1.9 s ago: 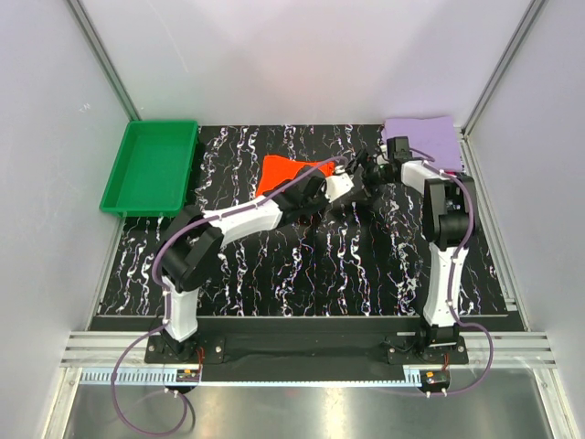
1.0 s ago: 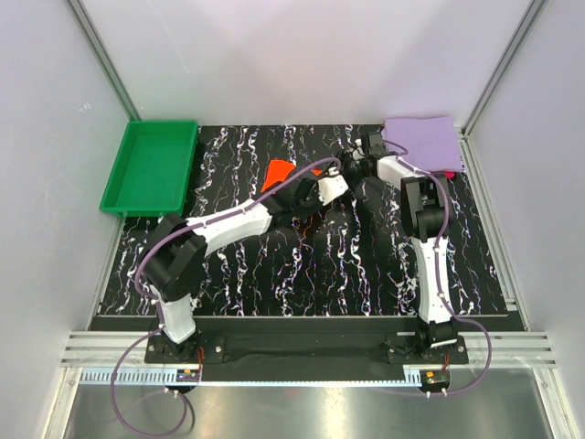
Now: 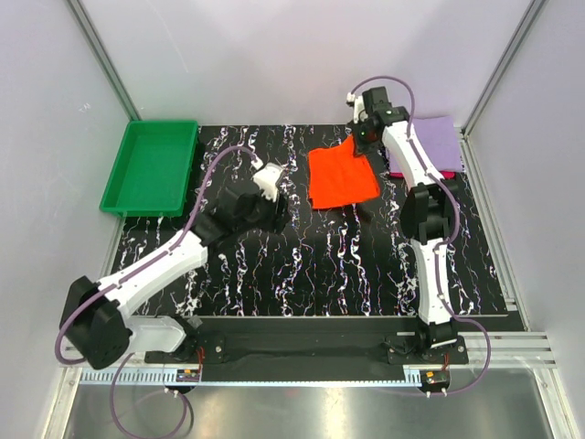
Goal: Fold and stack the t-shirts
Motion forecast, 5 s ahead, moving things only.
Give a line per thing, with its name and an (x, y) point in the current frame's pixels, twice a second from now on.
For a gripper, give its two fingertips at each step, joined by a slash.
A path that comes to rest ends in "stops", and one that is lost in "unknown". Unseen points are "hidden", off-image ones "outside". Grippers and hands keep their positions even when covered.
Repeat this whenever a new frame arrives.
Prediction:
orange t-shirt: (343, 175) (380, 160) (393, 150) (396, 145) (402, 139) (409, 132) (408, 134) (396, 137) (397, 137) (406, 137) (412, 145)
robot's left gripper: (274, 209)/(290, 216) (264, 224)/(281, 231) (263, 231)/(279, 238) stops
robot's right gripper: (358, 155)/(358, 155) (391, 134)/(391, 134) (399, 121)/(399, 121) (402, 116)/(402, 116) (408, 112)/(408, 112) (418, 105)/(418, 105) (415, 109)/(415, 109) (402, 114)/(402, 114) (403, 114)/(403, 114) (416, 112)/(416, 112) (424, 123)/(424, 123)

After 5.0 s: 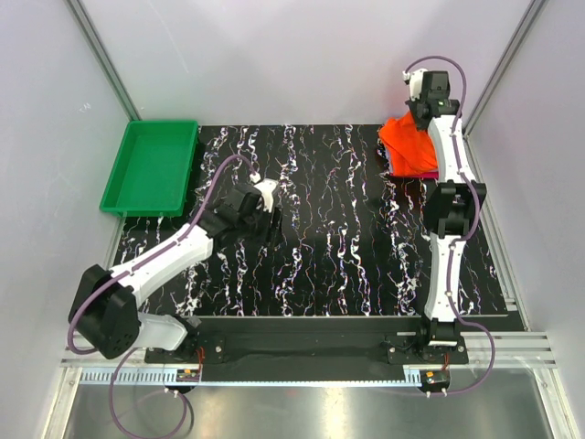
orange t-shirt: (412, 145) (419, 147) (421, 145) stops
robot's left gripper: (266, 234)/(282, 239) (267, 233)/(283, 238) (268, 235)/(285, 239) (269, 232)/(285, 237) (267, 226)/(284, 231) (265, 227)/(281, 230) (265, 227)/(281, 231) (265, 222)/(281, 226) (263, 220)/(279, 224) (261, 214)/(277, 218) (258, 204)/(275, 205)
robot's right gripper: (425, 124)/(425, 124) (439, 130)/(439, 130) (436, 137)/(444, 135) (437, 119)/(464, 118) (427, 110)/(427, 110) (438, 130)/(438, 130) (448, 132)/(448, 132) (438, 121)/(438, 121) (406, 118)/(406, 118) (404, 115)/(404, 115) (402, 115)/(402, 115)

